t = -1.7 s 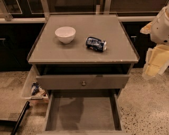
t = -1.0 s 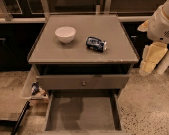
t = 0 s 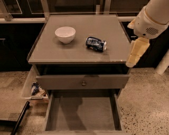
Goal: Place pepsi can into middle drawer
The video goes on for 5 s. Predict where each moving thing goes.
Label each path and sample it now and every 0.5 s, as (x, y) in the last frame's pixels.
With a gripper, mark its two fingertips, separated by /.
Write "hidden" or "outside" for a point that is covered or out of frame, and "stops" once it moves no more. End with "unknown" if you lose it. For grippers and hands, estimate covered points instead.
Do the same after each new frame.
robot gripper with yellow fingers: (129, 66)/(128, 26) (116, 59)/(117, 25) (109, 54)/(112, 25) (105, 52)/(109, 26) (101, 52)/(106, 28) (97, 52)/(103, 29) (93, 53)/(99, 31) (90, 53)/(96, 33) (88, 53)/(94, 36) (88, 50)/(91, 39) (89, 48)/(91, 38)

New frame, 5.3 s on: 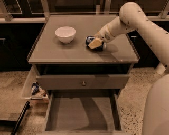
blue pepsi can: (96, 43) (100, 47) (103, 51) (105, 61) (106, 75) (105, 77) (104, 85) (102, 90) (99, 93) (96, 97) (95, 101)
robot gripper with yellow fingers: (90, 47)/(91, 38) (94, 51)/(96, 40) (96, 55)/(100, 43) (98, 65)/(101, 52) (99, 81)/(102, 66) (98, 83)/(101, 69) (97, 91)/(100, 77) (95, 96)/(98, 83) (93, 99)/(95, 86) (91, 102)/(93, 91) (89, 106)/(91, 96)

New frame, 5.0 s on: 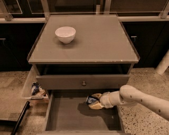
blue pepsi can: (95, 101) (93, 104) (92, 106) (91, 108) (91, 109) (90, 109) (90, 110) (92, 114) stops
robot gripper with yellow fingers: (89, 106)/(91, 96) (88, 108)/(90, 98) (87, 110)/(90, 100) (86, 113)/(89, 103) (86, 114)/(88, 104) (85, 114)/(88, 104) (85, 115)/(87, 104) (85, 121)/(89, 102) (87, 123)/(92, 100) (90, 124)/(95, 98) (97, 124)/(101, 96)

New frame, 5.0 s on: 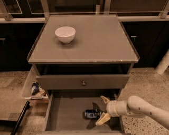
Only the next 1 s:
robot gripper with yellow fingers: (97, 124)/(101, 96) (105, 125)/(108, 93) (112, 123)/(117, 89)

